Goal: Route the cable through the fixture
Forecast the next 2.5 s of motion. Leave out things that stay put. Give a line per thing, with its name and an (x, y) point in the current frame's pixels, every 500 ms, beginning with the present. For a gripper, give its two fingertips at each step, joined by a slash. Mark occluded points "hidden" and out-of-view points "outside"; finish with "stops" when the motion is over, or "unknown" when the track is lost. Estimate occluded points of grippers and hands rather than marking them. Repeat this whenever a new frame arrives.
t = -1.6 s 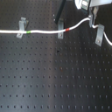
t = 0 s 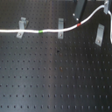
white cable: (69, 29) (69, 29) (68, 29) (65, 29) (64, 30) (63, 30)
robot gripper: (106, 13)/(109, 13) (104, 15)/(107, 14) (101, 15)/(104, 14) (97, 17)/(100, 16) (95, 18)/(98, 18) (93, 20)/(96, 19)

